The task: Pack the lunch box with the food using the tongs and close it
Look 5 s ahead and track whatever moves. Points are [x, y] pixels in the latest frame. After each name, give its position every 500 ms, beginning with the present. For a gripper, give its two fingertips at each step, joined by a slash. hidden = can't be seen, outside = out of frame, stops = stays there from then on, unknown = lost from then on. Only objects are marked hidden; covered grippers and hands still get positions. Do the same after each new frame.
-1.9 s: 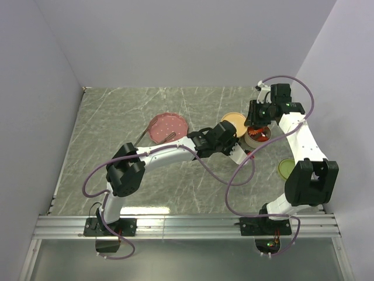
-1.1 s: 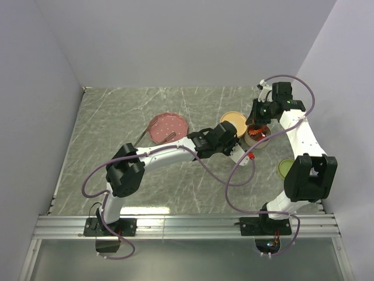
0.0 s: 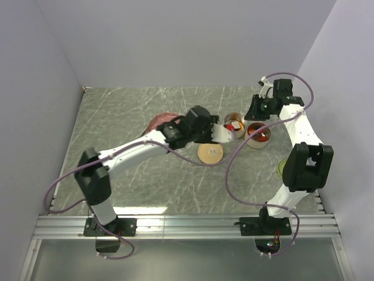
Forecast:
tan round lid: [210, 153] [209, 152] [209, 152] [209, 152] [208, 149] [212, 136] [226, 116] [235, 118] [235, 120] stops
robot's left gripper: [207, 120]/[208, 133] [164, 111]/[173, 123] [133, 107]/[146, 115] [131, 114]/[144, 120] [131, 114]/[144, 121] [133, 115]/[145, 121] [133, 114]/[147, 121] stops
robot's right gripper: [245, 118]/[247, 119] [223, 138]/[232, 136] [219, 144]/[224, 143] [218, 149]/[222, 148] [219, 149]/[219, 149] [219, 136]/[219, 136] [243, 108]/[243, 108] [246, 118]/[246, 118] [248, 121]/[248, 121] [248, 121]/[248, 121] [244, 117]/[250, 119]

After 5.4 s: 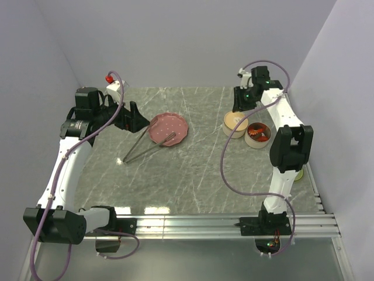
robot's right gripper: [234, 111]/[240, 111] [232, 123]/[238, 121] [233, 121]/[240, 119] [231, 125]/[240, 122] [232, 127]/[241, 125] [232, 123]/[241, 121] [232, 124]/[241, 122] [233, 124]/[243, 122] [268, 146]/[279, 144] [274, 171]/[282, 169] [279, 170]/[286, 168]

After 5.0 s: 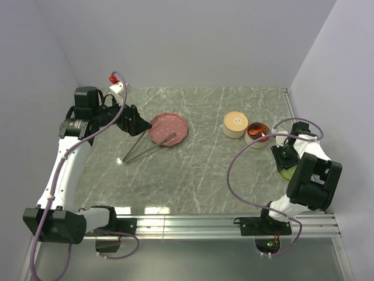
green round lid: [290, 170] [292, 170] [279, 158] [262, 148] [222, 153] [206, 163] [202, 170] [201, 173] [201, 151] [204, 139] [206, 134]
robot's left gripper: [139, 115]/[151, 125] [139, 113]/[151, 124] [142, 111]/[153, 123] [151, 118]/[156, 140] [187, 151]/[180, 172] [200, 160]/[193, 175] [201, 166]/[197, 173] [200, 169]/[198, 173] [198, 144]/[199, 147] [199, 132]/[201, 133] [199, 129]/[201, 129]
robot's right gripper: [279, 171]/[285, 169] [281, 175]/[283, 174] [279, 170]/[279, 170] [254, 150]/[254, 150] [216, 159]/[216, 159] [204, 171]/[204, 171] [201, 178]/[201, 178] [208, 162]/[210, 152] [227, 129]/[239, 119] [225, 131]/[235, 127] [223, 128]/[231, 126]

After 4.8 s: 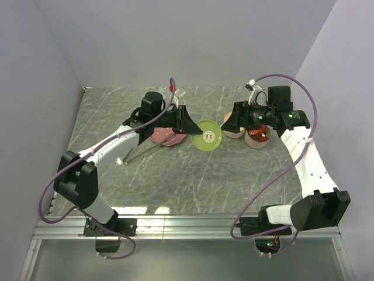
green round lid: [206, 135] [206, 133] [206, 132] [213, 130] [244, 128] [259, 126] [261, 127] [260, 129] stops
robot's left gripper: [200, 131]/[202, 131] [200, 129]/[201, 128] [200, 129]/[201, 129] [196, 128]/[200, 127] [174, 112]/[182, 113] [154, 103]/[163, 105] [151, 105]/[160, 106] [147, 107]/[154, 104] stops
robot's right gripper: [222, 127]/[234, 124] [219, 131]/[224, 129] [219, 131]/[219, 131] [225, 129]/[225, 129] [258, 128]/[258, 128] [273, 130]/[273, 130] [272, 131]/[272, 131] [270, 133]/[270, 133] [269, 135]/[270, 135] [268, 135]/[273, 138] [272, 113]/[275, 114]

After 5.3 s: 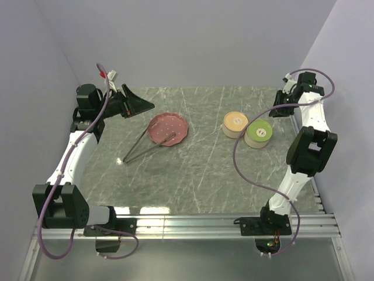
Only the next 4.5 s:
robot's left gripper: [147, 108]/[154, 105] [147, 108]/[154, 105] [147, 108]/[154, 105] [148, 109]/[154, 106] [147, 111]/[154, 109] [147, 114]/[154, 112] [146, 113]/[154, 112] [146, 113]/[154, 112] [142, 113]/[153, 113] [128, 120]/[144, 122]
robot's right gripper: [269, 115]/[273, 116] [268, 125]/[271, 125] [268, 128]/[269, 128] [265, 123]/[268, 123] [255, 128]/[260, 127] [253, 134]/[260, 132] [258, 127]/[265, 126] [259, 125]/[266, 124] [255, 121]/[269, 119] [243, 136]/[259, 132]

